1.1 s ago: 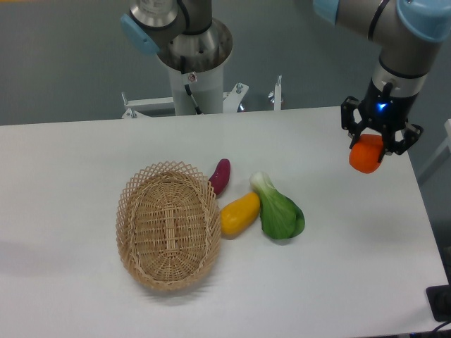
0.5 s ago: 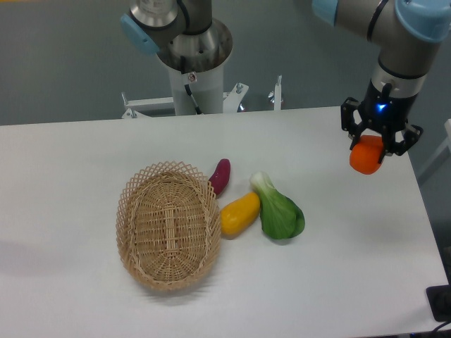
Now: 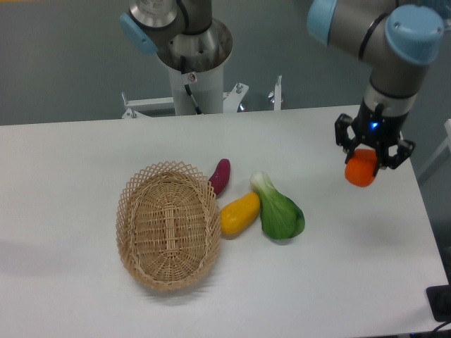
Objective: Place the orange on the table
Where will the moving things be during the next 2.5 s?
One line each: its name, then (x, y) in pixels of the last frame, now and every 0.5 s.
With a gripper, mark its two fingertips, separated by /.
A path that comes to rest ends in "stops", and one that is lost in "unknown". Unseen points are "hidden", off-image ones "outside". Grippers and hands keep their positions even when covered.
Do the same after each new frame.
orange: (362, 168) (354, 209) (329, 241) (320, 248) stops
gripper: (372, 171)/(349, 161) (369, 209)/(346, 202) (337, 241)/(316, 237) (330, 246)/(308, 242) (342, 247)/(302, 238) (352, 240)/(310, 233)

